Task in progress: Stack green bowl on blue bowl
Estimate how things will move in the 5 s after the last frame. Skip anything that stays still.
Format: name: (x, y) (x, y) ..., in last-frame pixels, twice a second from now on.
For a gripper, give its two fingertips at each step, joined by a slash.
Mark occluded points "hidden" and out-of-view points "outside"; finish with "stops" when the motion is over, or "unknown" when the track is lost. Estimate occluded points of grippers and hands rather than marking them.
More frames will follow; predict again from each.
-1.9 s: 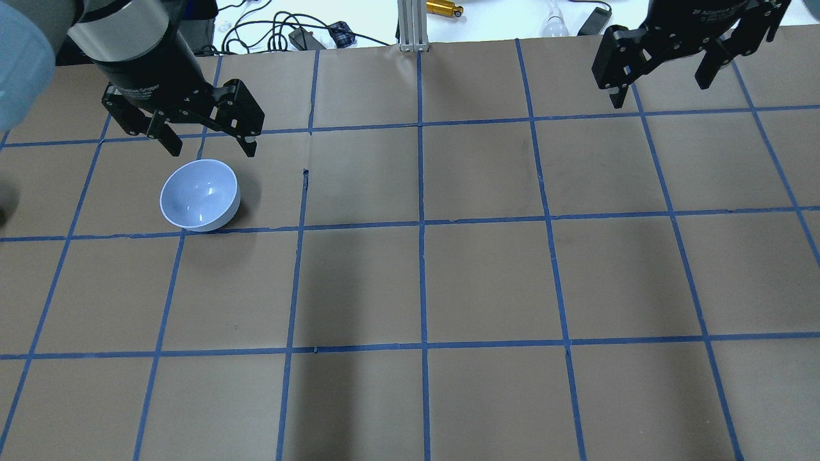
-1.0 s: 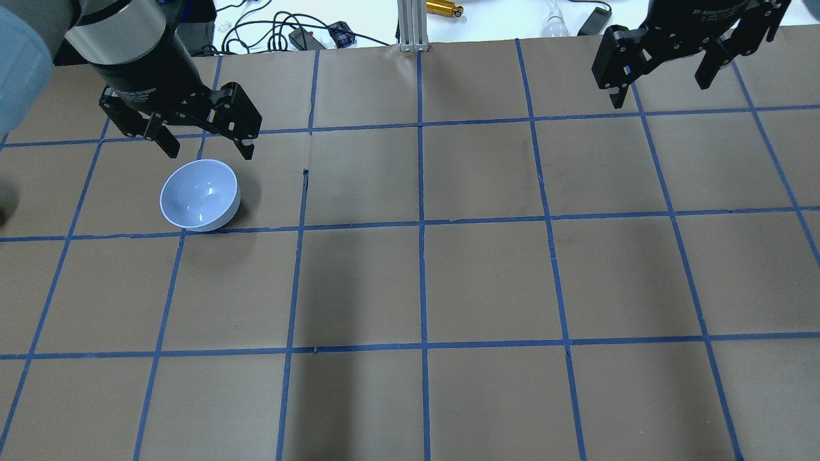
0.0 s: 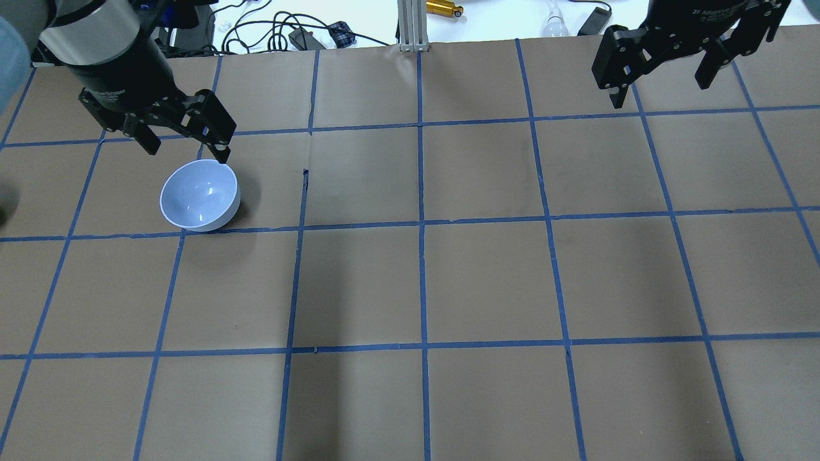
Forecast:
robot's left gripper: (158, 153)/(220, 160) (77, 174)/(123, 189) (4, 193)/(37, 214) outside outside outside outside outside outside outside outside

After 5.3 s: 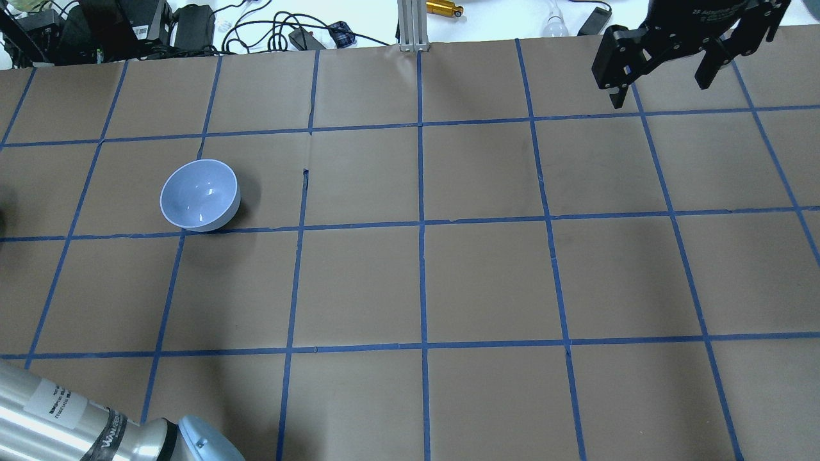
green bowl: hidden hidden hidden hidden hidden hidden (95, 115) (150, 139) (182, 162) (186, 171) (192, 185)
robot's left gripper: outside outside outside outside outside outside (94, 154)/(93, 156) (161, 178)/(160, 180) (177, 206)/(176, 208) (182, 216)/(181, 219) (181, 209)/(176, 226)

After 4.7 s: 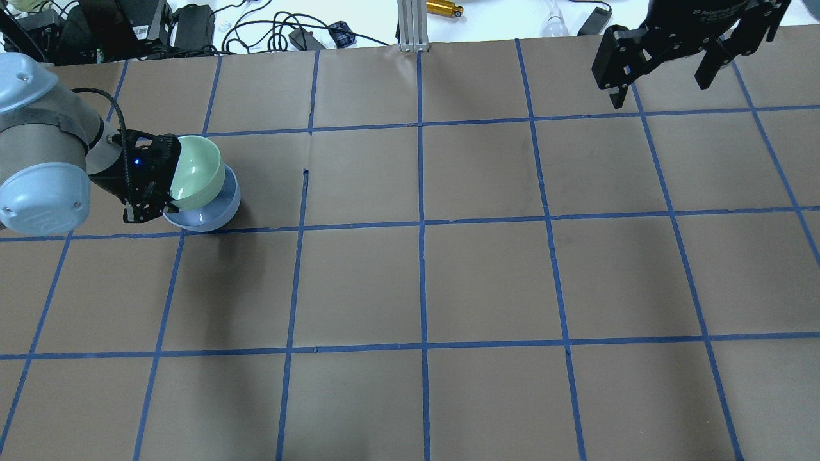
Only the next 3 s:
green bowl: (187, 173) (195, 191) stops
robot's left gripper: (182, 216)/(181, 218) (179, 200)/(169, 232) (174, 177)/(170, 222) (183, 151)/(194, 193) (187, 140)/(217, 176) (182, 151)/(230, 173) (186, 162)/(246, 170)

